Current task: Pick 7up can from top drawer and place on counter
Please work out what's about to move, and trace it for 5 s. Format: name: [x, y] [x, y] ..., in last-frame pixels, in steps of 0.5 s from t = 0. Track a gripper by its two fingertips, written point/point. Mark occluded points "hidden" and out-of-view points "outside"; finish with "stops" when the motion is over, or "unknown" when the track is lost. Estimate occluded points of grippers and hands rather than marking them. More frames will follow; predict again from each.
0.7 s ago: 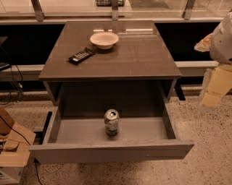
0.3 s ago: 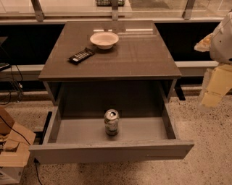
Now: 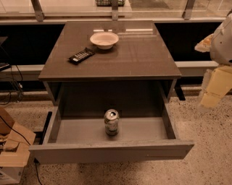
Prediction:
silver and green 7up can: [112, 122] [112, 122] [112, 122] [112, 122] [112, 122] [112, 122] [112, 122] [112, 122] [111, 121] [111, 118] [117, 111]
robot gripper with yellow fingers: [203, 110]/[196, 48] [176, 119]/[176, 61] [159, 122]/[161, 69] [145, 122]/[149, 74] [132, 121]/[140, 78] [123, 119]/[135, 83] [116, 123]/[130, 91] [111, 130]/[126, 100] [104, 128]/[116, 105] [100, 122]/[108, 106] [105, 112]/[112, 99]

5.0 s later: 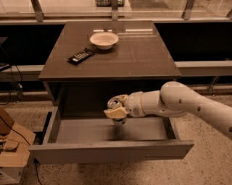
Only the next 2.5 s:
silver and green 7up can: [117, 111] [131, 95] [142, 75] [147, 56] [144, 49] [142, 47]
robot gripper with yellow fingers: [105, 112]/[112, 99] [118, 97]/[125, 81] [128, 77]/[136, 60] [133, 58]/[141, 41] [131, 49]/[139, 35] [130, 46]/[138, 33]

